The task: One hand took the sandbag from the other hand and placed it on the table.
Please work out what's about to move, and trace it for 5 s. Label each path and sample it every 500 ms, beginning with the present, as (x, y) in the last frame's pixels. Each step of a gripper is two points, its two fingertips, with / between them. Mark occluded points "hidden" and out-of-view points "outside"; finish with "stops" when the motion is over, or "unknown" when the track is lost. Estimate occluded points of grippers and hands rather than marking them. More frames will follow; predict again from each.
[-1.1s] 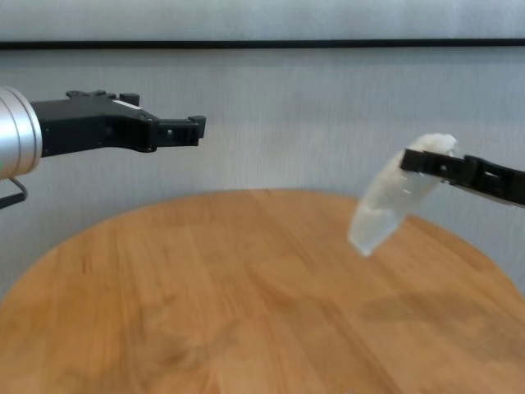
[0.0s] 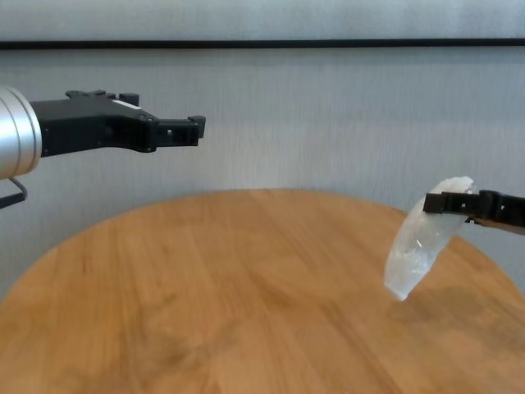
white sandbag: (425, 234) (416, 254) (409, 257) (410, 257) (411, 258) (412, 258) (413, 258) (428, 271) (427, 273) stops
robot's right gripper: (421, 199)/(443, 208) (411, 215)/(432, 224) (404, 218)/(425, 227) (403, 217)/(427, 227) (399, 214)/(433, 229) (398, 213)/(436, 230) (397, 201)/(436, 216) (386, 164)/(425, 173) (378, 150)/(416, 157) (377, 152)/(416, 159) (348, 158)/(387, 163)

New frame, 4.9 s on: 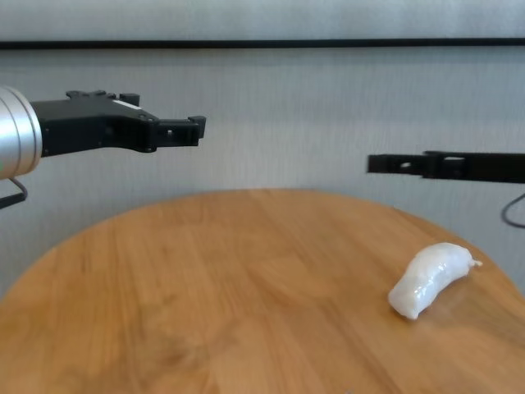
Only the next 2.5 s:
robot's right gripper: (357, 157)/(395, 162) (308, 161)/(348, 162) (272, 146)/(317, 144) (256, 127)/(304, 123) stops

